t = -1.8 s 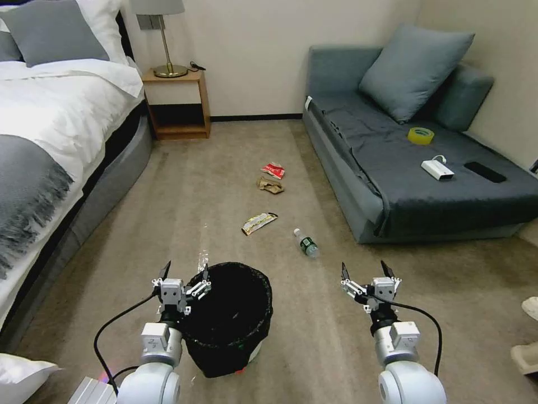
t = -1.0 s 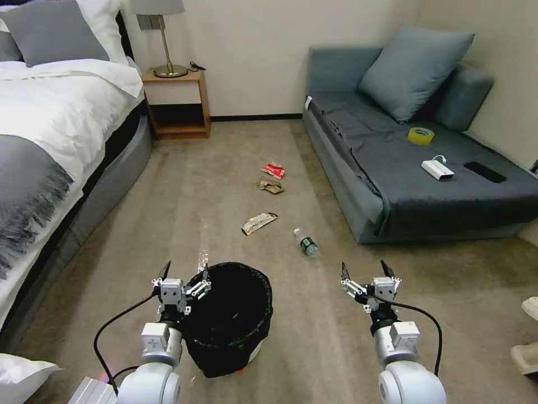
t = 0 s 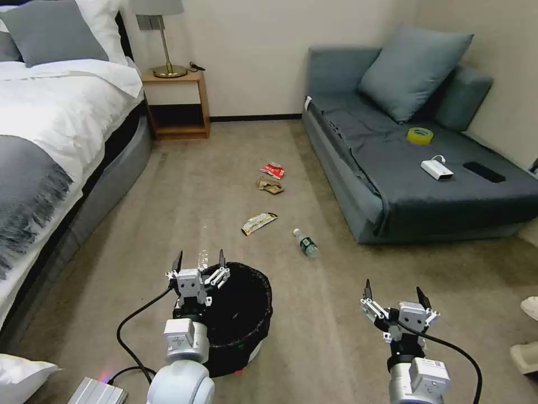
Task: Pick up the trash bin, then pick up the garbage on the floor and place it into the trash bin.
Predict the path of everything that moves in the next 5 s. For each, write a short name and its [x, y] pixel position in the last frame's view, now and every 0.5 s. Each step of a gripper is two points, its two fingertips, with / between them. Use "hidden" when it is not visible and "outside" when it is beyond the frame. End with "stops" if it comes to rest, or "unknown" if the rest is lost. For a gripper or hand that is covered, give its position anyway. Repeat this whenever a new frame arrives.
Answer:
trash bin with black liner: [224, 319] [224, 319] [224, 319] [224, 319] [224, 319] [236, 316] [231, 318] [223, 320] [226, 324] [228, 327] [221, 317]
robot's left gripper: [181, 257]/[222, 254] [165, 266]/[207, 260] [141, 286]/[183, 279] [140, 299]/[181, 294] [138, 318]/[174, 315] [156, 309]/[191, 307] [155, 305]/[191, 303] [160, 310]/[194, 308] [175, 311]/[195, 310] [187, 312]/[189, 312] [180, 302]/[182, 302]
robot's right gripper: [417, 291]/[369, 284] [410, 286]/[363, 280] [406, 286]/[360, 281] [402, 279]/[359, 276] [397, 274]/[355, 272] stops

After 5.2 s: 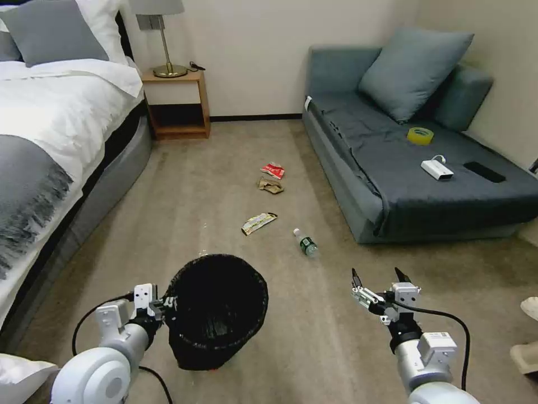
trash bin with black liner: [216, 311] [207, 295] [196, 288] [189, 284] [187, 282] [184, 281] [182, 280] [179, 279] stops
plastic bottle with green label: [307, 243] [307, 243] [307, 243] [307, 243] [307, 243] [308, 250] [310, 263] [312, 280] [315, 298] [318, 317] [321, 332]
yellow and silver snack wrapper: [259, 223] [259, 223] [259, 223] [259, 223] [259, 223] [259, 228] [259, 238] [258, 252] [257, 267] [257, 282] [257, 293]
robot's left gripper: [177, 296]/[179, 296] [165, 280]/[167, 280] [152, 274]/[154, 274] [146, 271]/[148, 270] [144, 269]/[146, 268] [140, 268]/[143, 267] [137, 267]/[139, 266] [133, 266]/[135, 265] [132, 265]/[134, 264] [131, 266]/[134, 265] [136, 259]/[138, 258]
robot's right gripper: [397, 272]/[354, 272] [394, 273]/[351, 277] [389, 273]/[346, 278] [385, 274]/[343, 280] [385, 275]/[343, 281] [383, 275]/[341, 281] [381, 276]/[339, 282] [380, 276]/[339, 282] [378, 275]/[337, 282] [370, 277]/[330, 285] [356, 280]/[323, 292]

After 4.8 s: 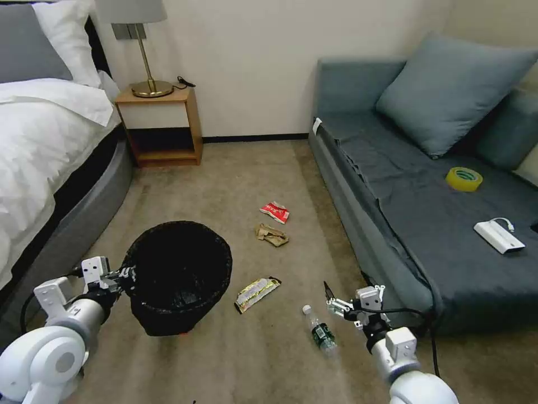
trash bin with black liner: [177, 277] [178, 275] [185, 269] [189, 264] [187, 264] [185, 267] [185, 270] [198, 279] [216, 290] [221, 289] [223, 287]
plastic bottle with green label: [321, 332] [321, 332] [321, 332] [321, 332] [321, 329] [319, 323] [319, 310] [272, 217] [210, 254] [215, 267] [219, 281]
robot's left gripper: [134, 264]/[136, 263] [136, 260]/[138, 260] [146, 249]/[148, 248] [151, 249]/[153, 248] [149, 248]/[151, 247] [145, 252]/[147, 251] [146, 256]/[148, 255] [158, 262]/[160, 262] [178, 270]/[180, 270] [184, 270]/[186, 269] [182, 269]/[184, 269]
robot's right gripper: [363, 275]/[326, 285] [336, 290]/[308, 303] [333, 311]/[309, 321] [336, 321]/[313, 332] [339, 326]/[319, 338] [329, 328]/[320, 334] [325, 315]/[319, 318] [280, 230]/[273, 234] [221, 263]/[215, 270] [230, 280]/[224, 288] [239, 273]/[220, 297]

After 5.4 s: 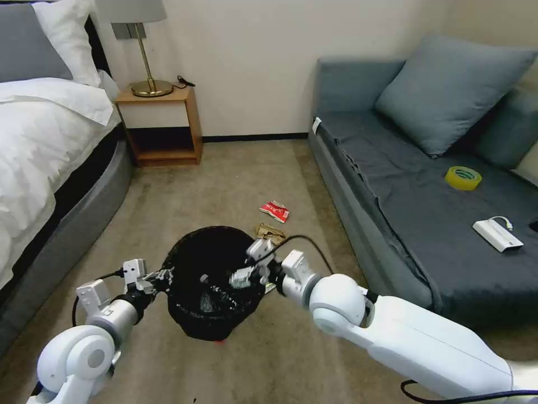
trash bin with black liner: [214, 283] [197, 276] [181, 270] [171, 265] [167, 263] [163, 263] [160, 263] [162, 264] [166, 265] [164, 263] [163, 261]
plastic bottle with green label: [223, 294] [203, 290] [184, 286] [174, 283] [171, 281] [168, 281] [165, 281] [166, 282] [170, 283] [168, 280] [167, 278]
yellow and silver snack wrapper: [257, 293] [257, 293] [257, 293] [257, 293] [257, 293] [257, 295] [255, 323] [254, 344] [253, 352] stops
robot's left gripper: [174, 265]/[176, 264] [151, 259]/[153, 258] [139, 257]/[141, 257] [127, 252]/[129, 252] [123, 251]/[126, 250] [120, 251]/[122, 250] [116, 251]/[118, 250] [115, 251]/[117, 250] [124, 251]/[126, 251] [122, 249]/[124, 248] [121, 245]/[123, 245]
robot's right gripper: [250, 241]/[223, 268] [300, 221]/[265, 241] [338, 251]/[299, 265] [337, 263]/[297, 274] [336, 262]/[297, 275] [334, 260]/[295, 274] [334, 258]/[295, 272] [315, 271]/[280, 287] [281, 320]/[253, 339] [281, 329]/[258, 348] [280, 332]/[257, 349]

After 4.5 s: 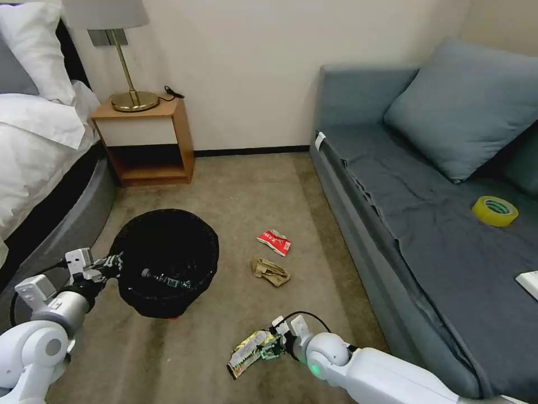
trash bin with black liner: [164, 263] [163, 261] [162, 259] [161, 258] [160, 259] [165, 265] [173, 271] [180, 274] [184, 276] [182, 275] [176, 273]
plastic bottle with green label: [168, 280] [167, 278] [166, 276] [165, 276] [165, 277] [169, 283] [177, 290] [184, 294] [188, 295] [186, 294] [180, 292]
yellow and silver snack wrapper: [253, 352] [251, 353] [250, 353] [250, 351] [257, 328] [261, 261] [220, 221] [181, 257] [185, 280] [188, 285] [183, 286]
robot's left gripper: [122, 249]/[124, 248] [121, 245]/[123, 245] [120, 246]/[122, 245] [118, 246]/[120, 245] [119, 246]/[121, 246] [122, 251]/[125, 251] [134, 257]/[136, 257] [141, 260]/[143, 259] [144, 263]/[146, 262] [142, 263]/[143, 262] [137, 262]/[139, 261]
robot's right gripper: [281, 329]/[258, 348] [280, 332]/[257, 349] [274, 334]/[252, 353] [266, 338]/[256, 347] [265, 334]/[265, 334] [284, 261]/[284, 261] [239, 201]/[239, 201] [192, 258]/[192, 258] [210, 263]/[201, 272] [236, 241]/[212, 264] [296, 226]/[262, 247]

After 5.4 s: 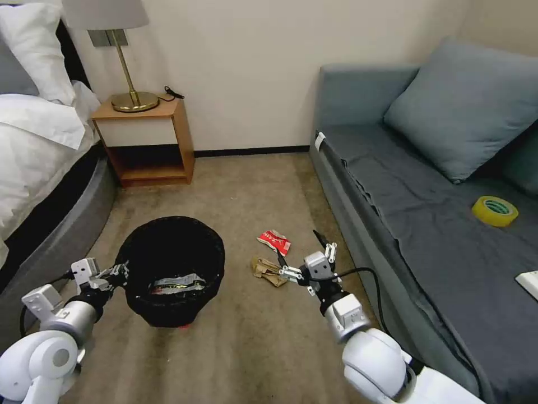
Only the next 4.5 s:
trash bin with black liner: [171, 271] [161, 268] [162, 268] [160, 268] [157, 268] [153, 268] [150, 268] [145, 268] [147, 268] [153, 270]
plastic bottle with green label: [175, 290] [166, 288] [168, 286] [166, 287] [163, 286] [160, 286] [156, 286] [151, 285] [154, 285] [157, 287]
yellow and silver snack wrapper: [178, 284] [169, 282] [171, 281] [168, 282] [166, 281] [162, 282] [158, 282] [152, 282] [155, 281] [159, 281]
robot's left gripper: [128, 259]/[130, 258] [118, 257]/[120, 256] [120, 256]/[122, 255] [117, 257]/[119, 257] [115, 257]/[117, 256] [110, 258]/[112, 257] [106, 258]/[108, 257] [102, 257]/[104, 256] [100, 257]/[103, 256] [111, 259]/[113, 258]
robot's right gripper: [315, 233]/[278, 251] [339, 255]/[300, 268] [342, 258]/[301, 270] [342, 253]/[302, 266] [343, 252]/[303, 265] [342, 252]/[302, 265] [340, 251]/[300, 265] [334, 255]/[295, 269] [302, 269]/[269, 288] [271, 295]/[245, 319]

